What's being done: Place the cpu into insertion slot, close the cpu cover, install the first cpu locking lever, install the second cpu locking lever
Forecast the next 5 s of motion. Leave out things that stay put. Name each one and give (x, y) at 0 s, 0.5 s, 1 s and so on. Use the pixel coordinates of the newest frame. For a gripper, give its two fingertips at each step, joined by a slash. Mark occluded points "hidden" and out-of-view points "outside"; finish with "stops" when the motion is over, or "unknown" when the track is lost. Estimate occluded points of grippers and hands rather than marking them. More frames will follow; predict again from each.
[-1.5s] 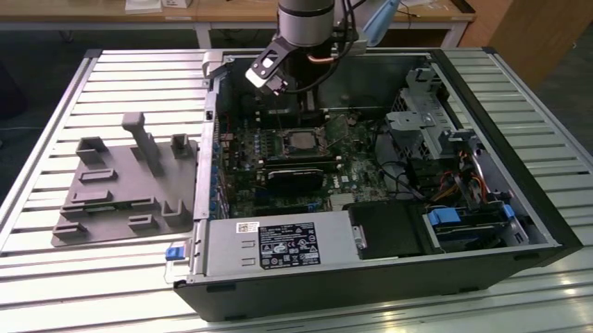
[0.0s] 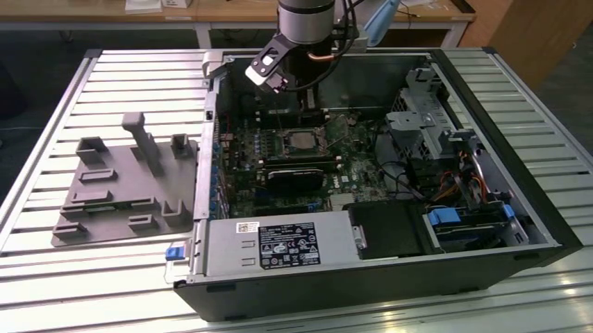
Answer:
gripper: (307, 127)/(307, 127) (307, 127)/(307, 127) (307, 125)/(307, 125) (307, 124)/(307, 124) (307, 124)/(307, 124) (310, 124)/(310, 124) (314, 124)/(314, 124) (317, 124)/(317, 123) (322, 123)/(322, 123) (326, 123)/(326, 123) (330, 123)/(330, 123)

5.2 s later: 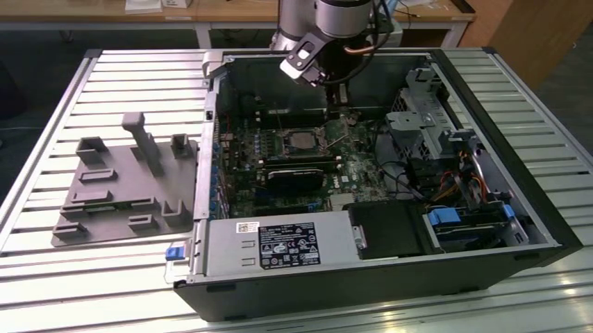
gripper: (332, 123)/(332, 123) (336, 123)/(336, 122) (341, 122)/(341, 122) (345, 122)/(345, 122) (350, 122)/(350, 122) (353, 122)/(353, 122) (356, 122)/(356, 122) (356, 124)/(356, 124) (356, 126)/(356, 126) stops

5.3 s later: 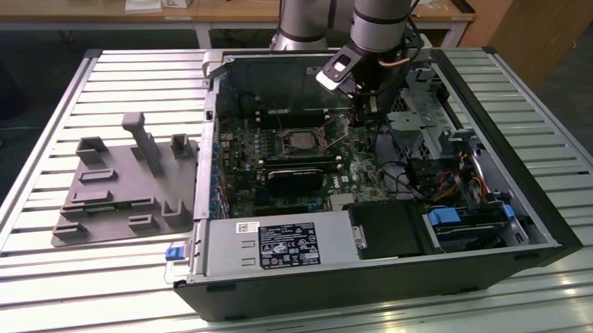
metal CPU locking lever: (337, 141) (337, 140) (335, 139) (334, 139) (333, 138) (330, 137) (327, 136) (325, 137) (322, 137) (319, 138) (317, 138)
gripper: (356, 130)/(356, 130) (354, 130)/(354, 130) (348, 130)/(348, 130) (344, 130)/(344, 130) (343, 130)/(343, 130) (338, 131)/(338, 131) (330, 131)/(330, 131) (323, 132)/(323, 132) (318, 132)/(318, 132) (315, 132)/(315, 132) (311, 133)/(311, 133)

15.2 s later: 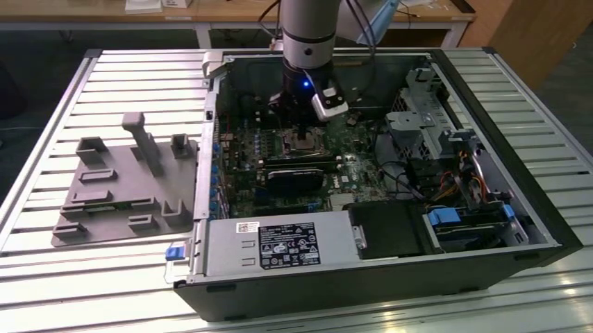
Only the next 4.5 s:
gripper: (302, 140)/(302, 140) (302, 141)/(302, 141) (302, 141)/(302, 141) (302, 142)/(302, 142) (301, 142)/(301, 142) (297, 142)/(297, 142) (294, 143)/(294, 143) stops

